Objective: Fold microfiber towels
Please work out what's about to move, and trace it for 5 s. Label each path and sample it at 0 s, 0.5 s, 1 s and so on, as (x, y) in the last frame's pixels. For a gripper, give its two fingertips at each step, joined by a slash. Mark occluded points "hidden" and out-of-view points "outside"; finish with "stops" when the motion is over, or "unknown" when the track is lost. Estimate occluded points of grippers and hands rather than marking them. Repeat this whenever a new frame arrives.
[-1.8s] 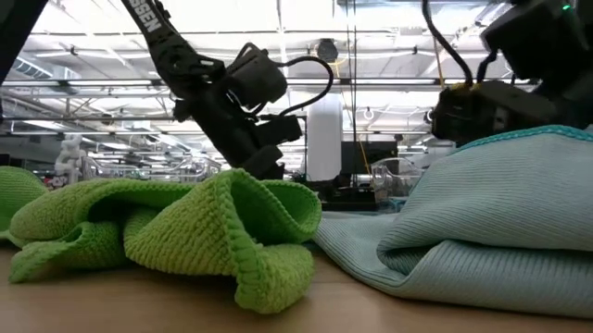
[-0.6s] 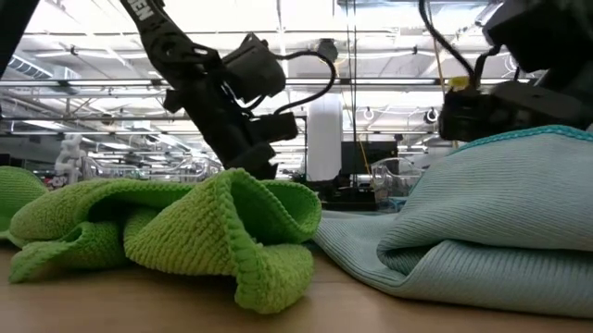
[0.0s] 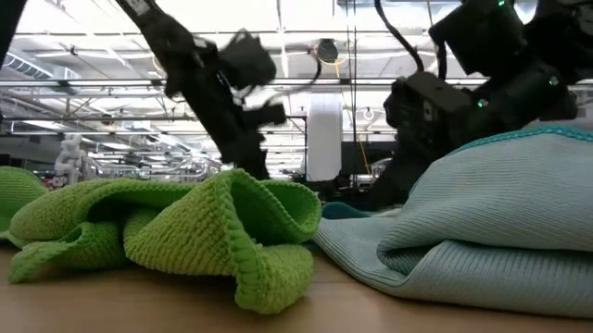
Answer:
pale blue towel with teal trim: (345, 215) (345, 215) (345, 215) (346, 216) (349, 216) (352, 216) (353, 210) (353, 205) (354, 201) (364, 194) (350, 166)
robot's left gripper: (274, 198)/(274, 198) (275, 164)/(269, 165) (320, 181)/(305, 198) (335, 219)/(317, 239) (320, 234)/(319, 235) (323, 196)/(322, 196) (326, 158)/(326, 159) (326, 158)/(326, 158) (327, 157)/(327, 157) (321, 151)/(321, 152) (297, 85)/(296, 85)
robot's right gripper: (366, 201)/(366, 201) (408, 175)/(408, 175) (422, 182)/(422, 182) (442, 179)/(442, 179) (442, 177)/(442, 177) (453, 179)/(446, 180) (461, 223)/(440, 211) (456, 234)/(440, 220) (452, 242)/(451, 241) (464, 171)/(464, 172) (420, 95)/(420, 95)

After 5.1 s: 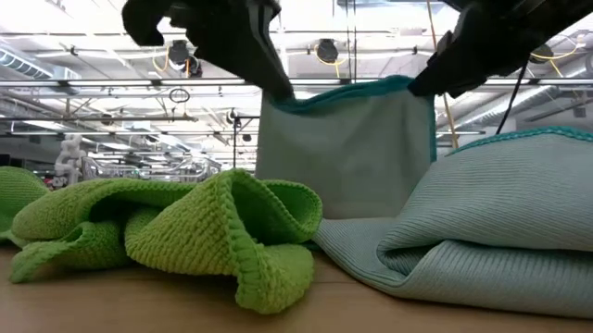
pale blue towel with teal trim: (346, 159) (354, 129) (340, 135) (332, 179) (330, 198) (330, 203) (334, 217) stops
robot's left gripper: (287, 95)/(287, 95) (280, 19)/(279, 19) (279, 58)/(278, 58) (270, 146)/(270, 146) (278, 156)/(277, 156) (281, 159)/(282, 162) (278, 161)/(279, 165) (260, 152)/(250, 157) (257, 169)/(245, 180) (265, 213)/(249, 234) (251, 230)/(239, 246)
robot's right gripper: (409, 93)/(409, 93) (435, 29)/(435, 30) (402, 73)/(401, 73) (379, 148)/(379, 148) (379, 159)/(379, 159) (365, 160)/(367, 160) (371, 157)/(373, 159) (423, 152)/(405, 160) (428, 205)/(408, 203) (418, 241)/(402, 233) (418, 253)/(411, 249)

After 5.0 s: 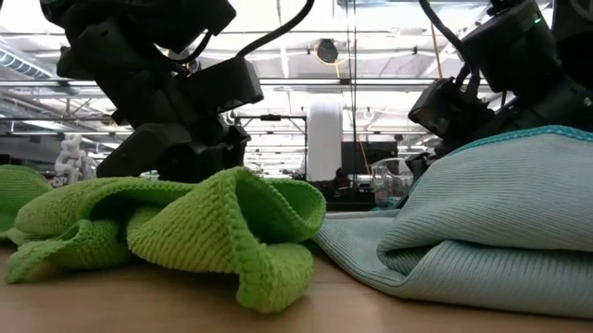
pale blue towel with teal trim: (334, 217) (334, 216) (332, 212) (324, 196) (322, 193) (320, 191) (322, 185) (321, 194) (321, 193) (321, 192) (323, 199)
green microfiber towel: (174, 230) (187, 223) stops
robot's left gripper: (251, 230)/(239, 246) (244, 235)/(236, 249) (236, 238)/(236, 239) (246, 159)/(245, 159) (261, 161)/(261, 161) (261, 169)/(261, 170) (258, 148)/(258, 148) (259, 176)/(259, 176) (244, 118)/(242, 118) (242, 154)/(241, 154) (249, 181)/(249, 181)
robot's right gripper: (418, 253)/(411, 249) (424, 260)/(421, 258) (419, 247)/(416, 246) (403, 170)/(401, 170) (378, 165)/(378, 165) (376, 170)/(376, 170) (389, 164)/(388, 166) (380, 183)/(380, 184) (375, 127)/(374, 128) (375, 149)/(375, 150) (376, 175)/(376, 175)

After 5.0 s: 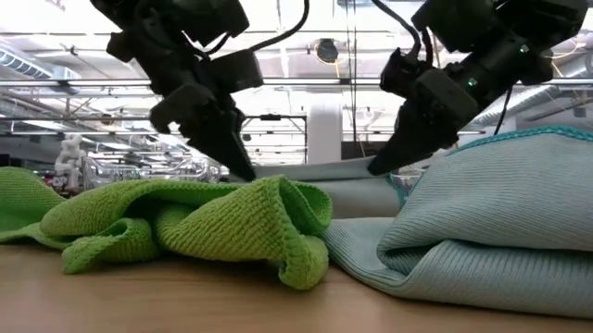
pale blue towel with teal trim: (322, 199) (325, 208) (328, 216) (328, 216) (328, 216) (328, 216) (330, 214) (337, 202) (339, 196) (336, 193) (331, 191)
robot's left gripper: (248, 181)/(248, 181) (250, 181)/(248, 183) (261, 174)/(261, 174) (272, 190)/(275, 190) (285, 180)/(291, 176) (285, 181)/(290, 176) (276, 188)/(279, 186) (287, 193)/(287, 188) (281, 206)/(279, 202) (272, 211)/(271, 209) (271, 202)/(272, 202)
robot's right gripper: (376, 175)/(376, 176) (370, 171)/(375, 170) (379, 182)/(382, 182) (386, 194)/(391, 201) (390, 195)/(394, 201) (377, 208)/(382, 219) (384, 203)/(384, 203) (374, 172)/(374, 172) (366, 149)/(366, 149) (365, 147)/(365, 147) (371, 146)/(371, 146)

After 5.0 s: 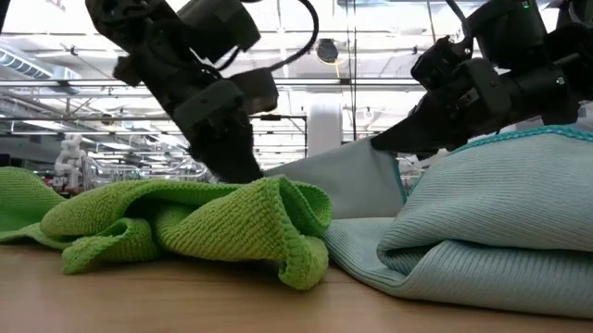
pale blue towel with teal trim: (331, 191) (329, 191) (323, 189) (316, 189) (303, 191) (303, 181) (305, 169) (310, 151) (316, 134) (322, 154) (328, 173)
green microfiber towel: (188, 225) (188, 225) (187, 225) (183, 226) (180, 227) (163, 236) (153, 242) stops
robot's left gripper: (270, 201)/(270, 201) (283, 183)/(283, 183) (269, 164)/(268, 164) (257, 178)/(258, 179) (232, 178)/(231, 178) (230, 105)/(229, 104) (258, 150)/(258, 150) (267, 179)/(266, 179) (240, 42)/(238, 40) (265, 100)/(264, 100) (261, 114)/(259, 113)
robot's right gripper: (372, 145)/(372, 145) (376, 153)/(375, 153) (393, 148)/(393, 148) (357, 151)/(357, 151) (375, 142)/(374, 143) (361, 128)/(361, 129) (382, 165)/(382, 166) (395, 187)/(394, 187) (413, 74)/(412, 76) (410, 121)/(410, 122) (420, 124)/(420, 125)

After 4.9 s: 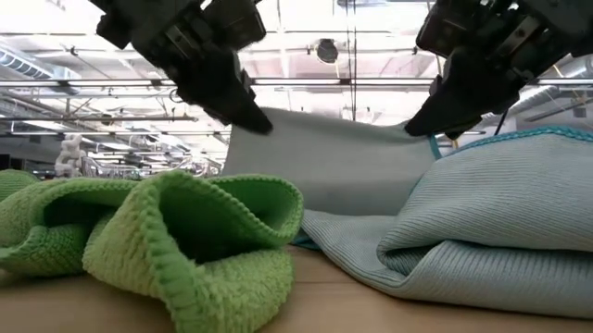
pale blue towel with teal trim: (327, 174) (330, 168) (335, 180) (341, 191) (350, 208) (350, 208) (350, 213) stops
robot's left gripper: (265, 131)/(265, 130) (275, 118)/(274, 117) (286, 141)/(285, 141) (296, 165)/(296, 165) (306, 173)/(308, 173) (304, 170)/(307, 169) (330, 190)/(334, 190) (326, 209)/(331, 208) (334, 150)/(337, 146) (331, 145)/(331, 141) (345, 131)/(345, 132)
robot's right gripper: (412, 134)/(411, 135) (417, 132)/(417, 132) (417, 164)/(417, 164) (426, 176)/(425, 176) (424, 178)/(424, 182) (436, 181)/(434, 188) (422, 135)/(414, 147) (427, 219)/(426, 219) (415, 177)/(414, 178) (447, 147)/(438, 153) (478, 127)/(458, 132)

